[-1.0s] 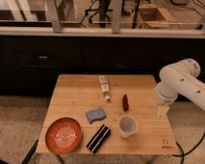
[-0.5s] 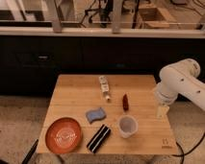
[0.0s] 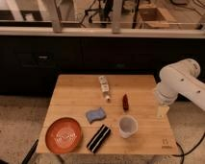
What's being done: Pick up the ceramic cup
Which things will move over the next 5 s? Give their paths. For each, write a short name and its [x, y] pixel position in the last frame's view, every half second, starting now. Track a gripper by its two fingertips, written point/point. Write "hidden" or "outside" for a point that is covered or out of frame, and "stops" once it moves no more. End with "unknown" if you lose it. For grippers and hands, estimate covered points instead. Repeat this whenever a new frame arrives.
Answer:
robot's right gripper: [159, 119]/[152, 96] [159, 119]/[152, 96] [155, 120]/[148, 97] [149, 123]/[140, 100] [141, 125]/[131, 103] [139, 127]/[128, 105] [137, 128]/[124, 107] [134, 129]/[121, 108] [132, 130]/[119, 109] [130, 131]/[117, 111] [130, 131]/[117, 112]

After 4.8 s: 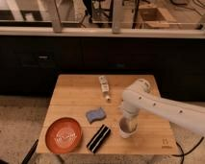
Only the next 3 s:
white cup: [128, 126] [128, 127] [130, 126] [131, 125] [131, 124] stops
robot's right gripper: [130, 131]/[117, 112] [129, 129]/[119, 115] [126, 123]/[123, 119] [125, 120]/[124, 119] [125, 119]/[124, 118] stops

